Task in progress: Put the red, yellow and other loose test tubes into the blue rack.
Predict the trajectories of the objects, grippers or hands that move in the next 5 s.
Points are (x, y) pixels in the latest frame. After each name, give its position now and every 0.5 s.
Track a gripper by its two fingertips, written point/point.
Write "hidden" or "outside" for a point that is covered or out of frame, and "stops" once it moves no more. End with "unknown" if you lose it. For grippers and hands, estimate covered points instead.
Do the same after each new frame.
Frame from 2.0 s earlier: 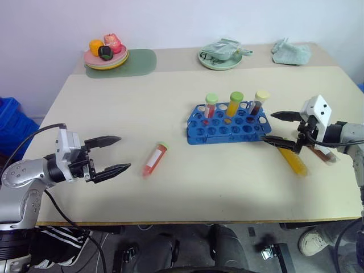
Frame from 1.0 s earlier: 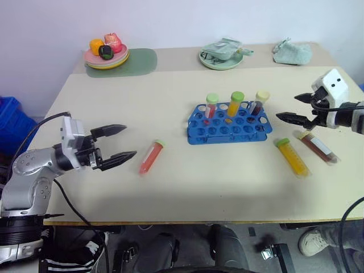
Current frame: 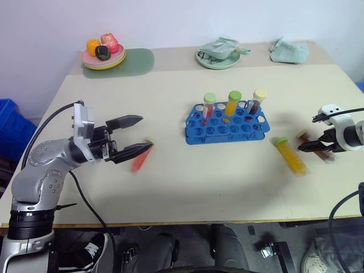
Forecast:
brown test tube with cream cap: (316, 146) (312, 143) (304, 127) (279, 95) (265, 101) (257, 106) (255, 108) (257, 109) (255, 112) (257, 119) (257, 120)
right gripper: (316, 140)/(297, 148) (309, 138)/(297, 144) (302, 121)/(291, 128) (282, 89)/(269, 93) (271, 94)/(256, 96) (263, 99)/(249, 103) (261, 101)/(246, 106) (262, 103)/(248, 107) (261, 104)/(245, 109) (272, 108)/(248, 117) (287, 119)/(267, 137)

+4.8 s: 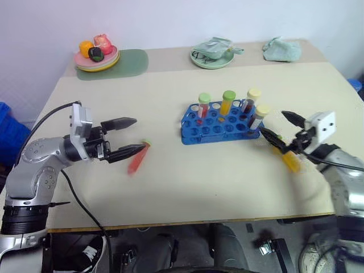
yellow test tube with green cap: (286, 154) (286, 154) (286, 154) (286, 154) (289, 154) (272, 162) (251, 128) (235, 106) (230, 113) stops
left gripper: (137, 121)/(146, 146) (144, 122)/(153, 148) (145, 126)/(156, 151) (148, 129)/(159, 154) (148, 128)/(159, 153) (148, 126)/(159, 152) (146, 121)/(157, 147) (145, 116)/(156, 142) stops
right gripper: (282, 112)/(259, 129) (296, 130)/(279, 149) (294, 137)/(275, 152) (292, 144)/(272, 157) (289, 146)/(282, 158) (275, 157)/(267, 169) (256, 126)/(244, 133) (241, 105)/(226, 109) (236, 111)/(222, 115) stops

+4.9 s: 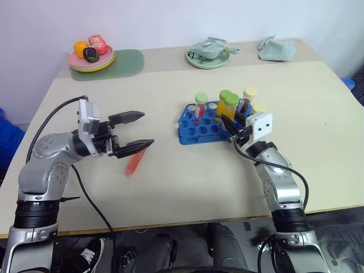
yellow test tube with green cap: (229, 113) (230, 116) (230, 119) stops
left gripper: (145, 114)/(154, 140) (144, 114)/(154, 139) (143, 114)/(154, 138) (141, 113)/(152, 137) (130, 116)/(145, 136) (119, 129)/(137, 141) (122, 145)/(138, 150) (127, 149)/(141, 157) (136, 145)/(147, 155) (138, 146)/(147, 154) (140, 148)/(147, 154)
right gripper: (235, 111)/(221, 114) (240, 115)/(224, 123) (245, 118)/(227, 132) (250, 118)/(233, 139) (249, 117)/(239, 145) (239, 121)/(234, 153) (232, 123)/(228, 155) stops

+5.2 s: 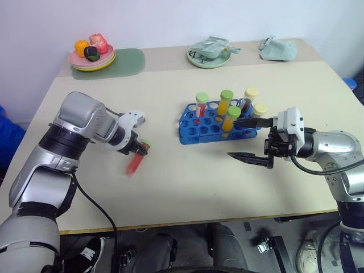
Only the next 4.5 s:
red test tube with light green cap: (138, 158) (163, 127) (195, 109) (216, 112) (212, 116) (211, 119) (209, 122) (206, 123) stops
left gripper: (141, 148)/(147, 154) (165, 117)/(172, 124) (195, 99)/(204, 109) (213, 104)/(222, 114) (211, 107)/(221, 116) (209, 113)/(219, 121) (206, 117)/(216, 125) (195, 104)/(215, 121) (144, 119)/(158, 143) (104, 131)/(112, 159)
right gripper: (232, 122)/(227, 154) (246, 118)/(237, 148) (254, 114)/(242, 142) (256, 112)/(242, 139) (260, 113)/(247, 139) (260, 111)/(247, 138) (260, 110)/(247, 137) (261, 109)/(247, 135) (262, 124)/(252, 151) (264, 137)/(259, 165)

